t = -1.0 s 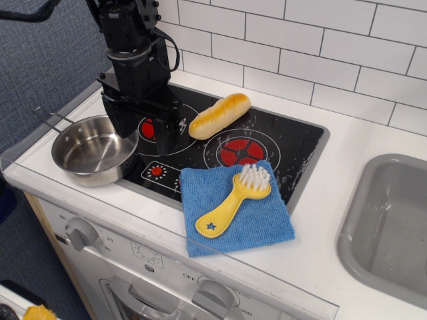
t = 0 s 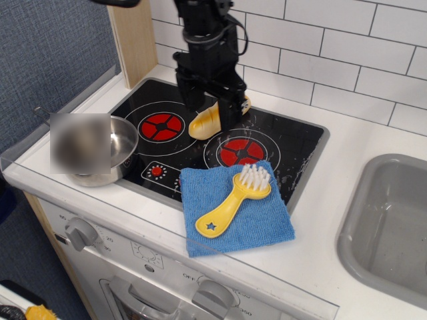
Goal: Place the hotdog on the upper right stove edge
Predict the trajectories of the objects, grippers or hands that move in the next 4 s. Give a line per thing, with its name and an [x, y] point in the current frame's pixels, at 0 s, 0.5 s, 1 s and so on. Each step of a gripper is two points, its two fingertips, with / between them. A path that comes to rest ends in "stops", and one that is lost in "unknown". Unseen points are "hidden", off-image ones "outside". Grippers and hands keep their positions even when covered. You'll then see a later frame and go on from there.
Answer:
yellow toy hotdog bun: [220, 116] [220, 116] [220, 116] [209, 106] [166, 53] [153, 78] [150, 95] stops
black robot gripper: [193, 111]/[227, 131] [200, 106]/[230, 124] [206, 115]/[233, 129] [196, 103]/[224, 117] [155, 49]/[181, 63] [143, 77]/[169, 88] [139, 96]/[165, 107] [126, 68]/[158, 79] [115, 59]/[150, 70]

